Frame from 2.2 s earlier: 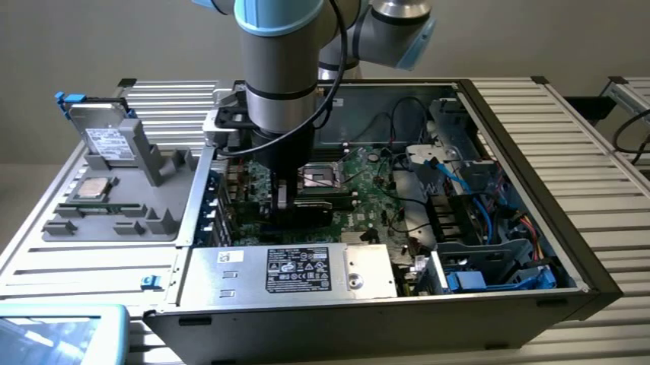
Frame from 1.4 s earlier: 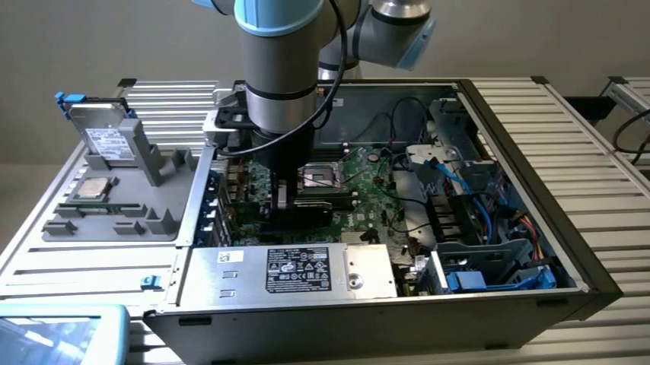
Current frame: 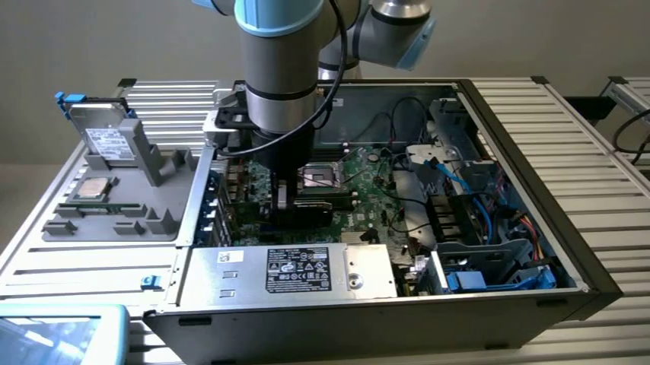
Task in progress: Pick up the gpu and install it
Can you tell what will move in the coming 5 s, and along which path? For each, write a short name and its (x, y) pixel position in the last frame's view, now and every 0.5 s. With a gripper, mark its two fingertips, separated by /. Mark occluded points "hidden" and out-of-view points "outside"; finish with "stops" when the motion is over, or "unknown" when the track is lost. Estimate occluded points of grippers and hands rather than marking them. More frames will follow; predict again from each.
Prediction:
gripper: (287, 212)/(286, 222) (287, 210)/(286, 223) (287, 203)/(286, 220) (286, 193)/(285, 210) (285, 183)/(284, 200) (285, 183)/(284, 200) (285, 183)/(284, 200) (285, 186)/(284, 197) (284, 192)/(284, 193) (280, 194)/(280, 195) (279, 195)/(278, 195)

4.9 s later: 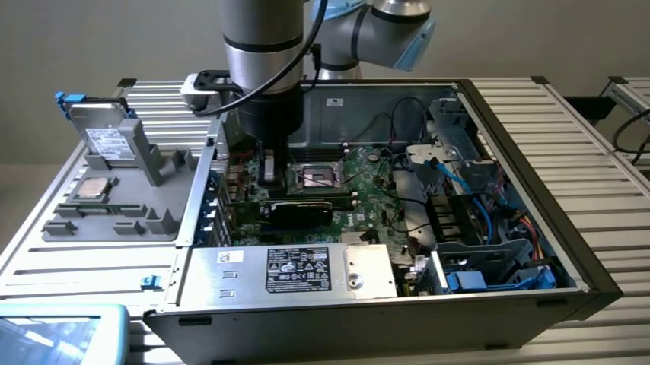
gripper: (279, 194)/(279, 195) (278, 195)/(278, 196) (278, 196)/(277, 197) (277, 198)/(277, 199) (276, 201)/(276, 202) (276, 199)/(276, 200) (286, 194)/(286, 195) (294, 195)/(294, 196) (294, 199)/(294, 200) (294, 201)/(294, 202) (293, 193)/(293, 194)

